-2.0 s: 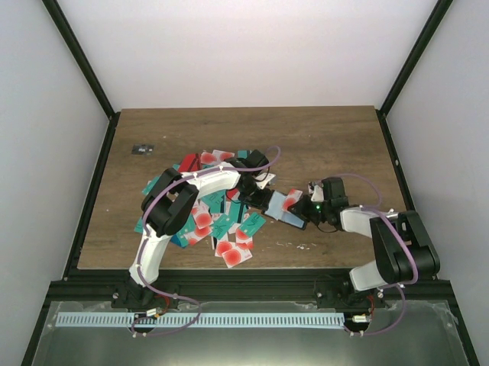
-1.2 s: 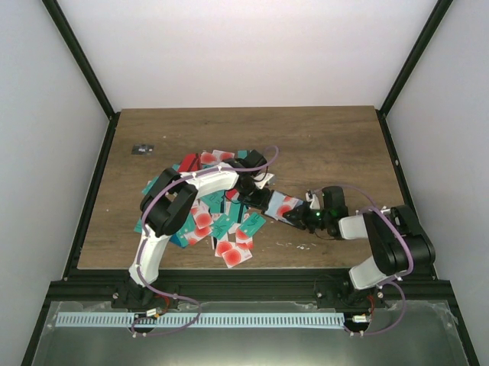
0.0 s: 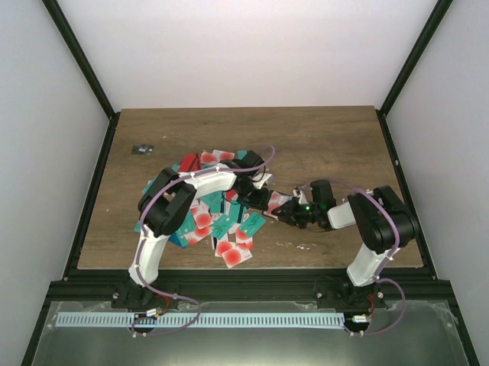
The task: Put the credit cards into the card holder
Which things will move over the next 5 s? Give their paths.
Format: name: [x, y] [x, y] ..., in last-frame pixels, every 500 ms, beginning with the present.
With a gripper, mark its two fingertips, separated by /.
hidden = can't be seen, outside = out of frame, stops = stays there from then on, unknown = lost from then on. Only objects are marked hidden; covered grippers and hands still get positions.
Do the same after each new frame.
robot's left gripper: [265, 210]/[267, 210] [265, 210]/[267, 210] [265, 210]/[267, 210] [265, 210]/[267, 210] [258, 209]/[267, 210] [252, 203]/[261, 204] [257, 199]/[262, 200] [258, 200]/[263, 200] [259, 203]/[263, 203] [255, 208]/[260, 208] [258, 189]/[261, 189]
robot's right gripper: [272, 212]/[273, 214] [273, 210]/[275, 213] [271, 205]/[277, 211] [275, 199]/[288, 209] [279, 198]/[295, 207] [276, 207]/[290, 214] [273, 203]/[285, 211] [270, 202]/[282, 209] [267, 195]/[279, 203] [267, 191]/[279, 198] [269, 213]/[278, 217]

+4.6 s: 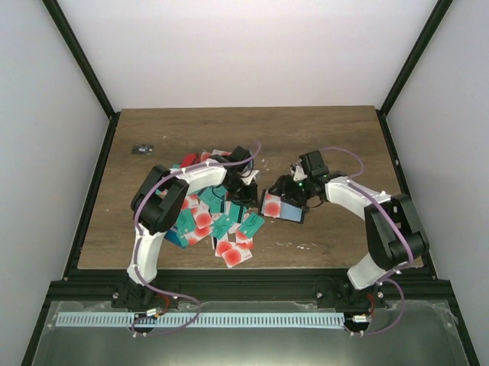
robot's left gripper: [254, 206]/[258, 206] [260, 189]/[264, 188] [266, 185]/[269, 184] [267, 187]/[270, 187] [262, 195]/[265, 195] [256, 190]/[261, 190] [247, 197]/[251, 197] [250, 209]/[254, 209] [253, 213]/[257, 214] stops
robot's right gripper: [269, 192]/[280, 199] [269, 215]/[277, 219] [269, 222]/[275, 224] [266, 216]/[272, 218] [265, 211]/[271, 214] [263, 214]/[270, 217] [272, 212]/[280, 215] [273, 207]/[282, 210] [269, 206]/[278, 209] [267, 202]/[277, 205] [271, 203]/[281, 205]

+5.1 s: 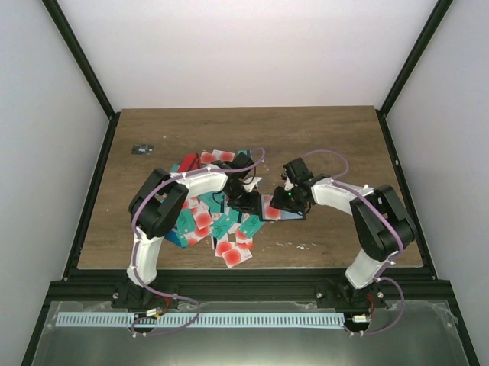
robot's left gripper: [255, 214]/[258, 214] [255, 214]/[258, 214] [254, 213]/[258, 214] [239, 213]/[247, 215] [221, 237]/[229, 238] [222, 248]/[230, 249] [225, 249]/[233, 250] [229, 252]/[236, 253] [232, 257]/[239, 258] [234, 261]/[241, 262] [234, 263]/[241, 264]
robot's right gripper: [271, 204]/[281, 207] [266, 204]/[276, 207] [266, 203]/[276, 206] [267, 199]/[278, 202] [263, 242]/[274, 247] [254, 271]/[266, 279] [239, 267]/[251, 277] [236, 263]/[246, 273] [235, 263]/[245, 273] [238, 265]/[244, 273] [241, 267]/[244, 270]

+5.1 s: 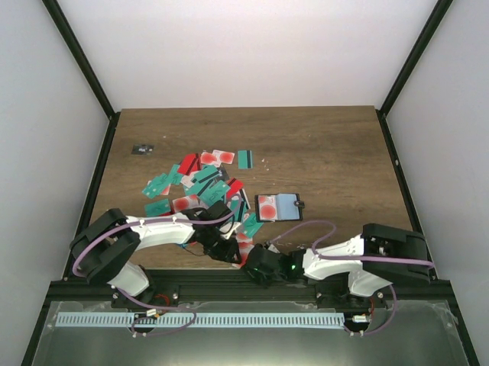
white card with red circles: [244, 256] [253, 237] [260, 218] [263, 200] [265, 183] [264, 181] [263, 182] [262, 189] [262, 203] [265, 206] [268, 206]
robot's left gripper: [234, 263]/[240, 264] [230, 256]/[238, 257] [231, 207]/[245, 209] [247, 189]/[259, 189] [251, 179]/[257, 178] [256, 179]/[258, 179] [259, 178]/[260, 178] [257, 188]/[257, 188] [261, 198]/[262, 198] [263, 203]/[263, 203] [265, 204]/[266, 204]
robot's right gripper: [241, 268]/[243, 270] [243, 271]/[243, 272] [260, 222]/[261, 223] [275, 196]/[275, 197] [268, 197]/[268, 197] [267, 196]/[267, 196] [266, 196]/[266, 196] [283, 198]/[291, 203] [296, 206]/[307, 211] stops

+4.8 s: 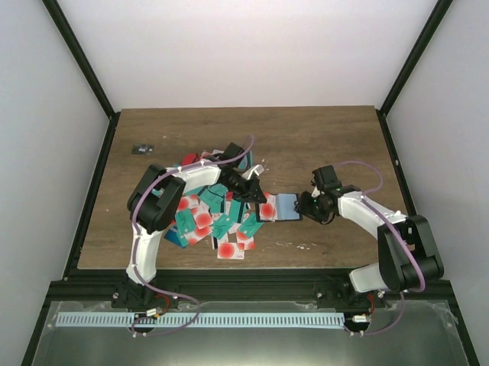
white card with red circles: [267, 206] [268, 207] [270, 208] [273, 207] [276, 206] [280, 205] [283, 204] stops
robot's left gripper: [265, 202]/[266, 202] [267, 203]/[267, 203] [268, 204]/[269, 204] [271, 202]/[271, 202] [273, 202]/[274, 202] [278, 201]/[278, 201] [281, 201]/[281, 201] [283, 202]/[284, 202] [286, 203]/[286, 202] [283, 204]/[287, 203] [279, 206]/[287, 204]

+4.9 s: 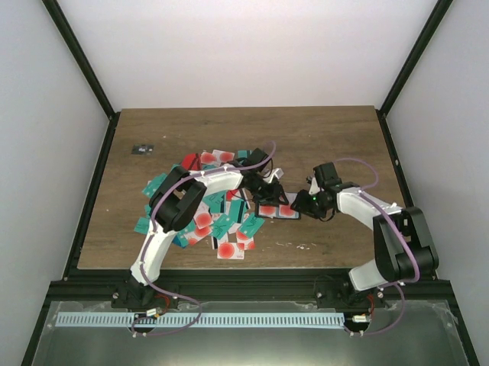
robot's left gripper: [280, 205]/[287, 204] [271, 207]/[284, 206] [267, 203]/[276, 203] [270, 202]/[271, 202] [269, 207]/[270, 207] stops
robot's right gripper: [292, 207]/[301, 210] [291, 202]/[300, 206] [283, 205]/[291, 211] [281, 208]/[289, 213] [281, 208]/[289, 214] [281, 206]/[289, 211] [282, 206]/[290, 212] [282, 207]/[290, 212] [281, 207]/[290, 212] [278, 204]/[286, 209] [276, 200]/[284, 205]

